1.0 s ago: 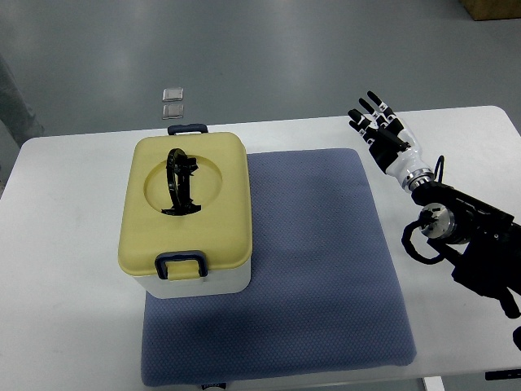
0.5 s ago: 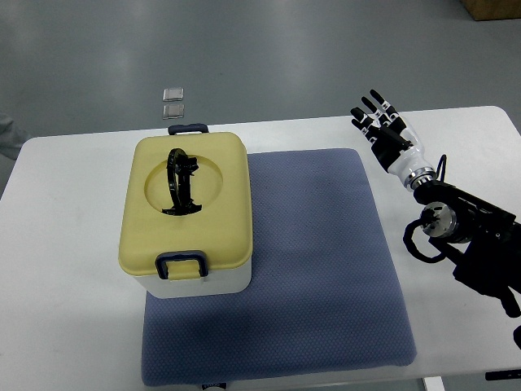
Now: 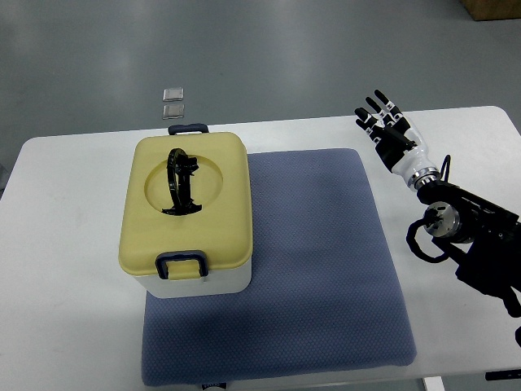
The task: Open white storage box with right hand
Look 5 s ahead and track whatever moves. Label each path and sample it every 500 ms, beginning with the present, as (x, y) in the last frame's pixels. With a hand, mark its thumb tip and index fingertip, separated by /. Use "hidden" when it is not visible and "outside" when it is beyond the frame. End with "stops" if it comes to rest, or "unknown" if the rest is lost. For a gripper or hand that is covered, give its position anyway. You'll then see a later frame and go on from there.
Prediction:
yellow lid with black handle: (186, 200) (186, 200) (186, 200) (186, 200) (186, 200) (186, 200) (186, 200) (186, 200) (186, 200) (184, 202) (194, 178)
white and black robot hand: (357, 111)/(367, 99) (356, 108)/(367, 96) (318, 97)/(323, 67) (281, 85)/(278, 39) (233, 125)/(181, 64) (207, 169)/(132, 117) (204, 189)/(125, 157) (191, 197)/(124, 178) (191, 188)/(146, 187) (189, 187)/(157, 191) (200, 162)/(173, 166)

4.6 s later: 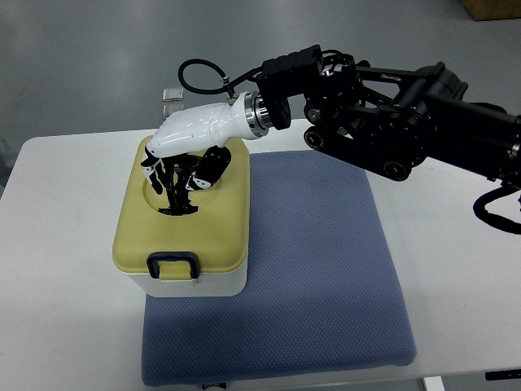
yellow lid with black handle: (183, 202) (196, 172) (209, 142) (222, 112) (312, 117) (353, 150) (332, 190) (320, 203) (320, 208) stops
white and black robot hand: (188, 187)/(160, 192) (203, 156)/(176, 159) (217, 124)/(193, 126) (232, 92)/(210, 94) (322, 95)/(301, 98) (361, 129)/(342, 131) (342, 169)/(323, 171) (331, 192)/(302, 179) (331, 211)/(286, 172) (332, 148)/(307, 115) (334, 68)/(337, 48)

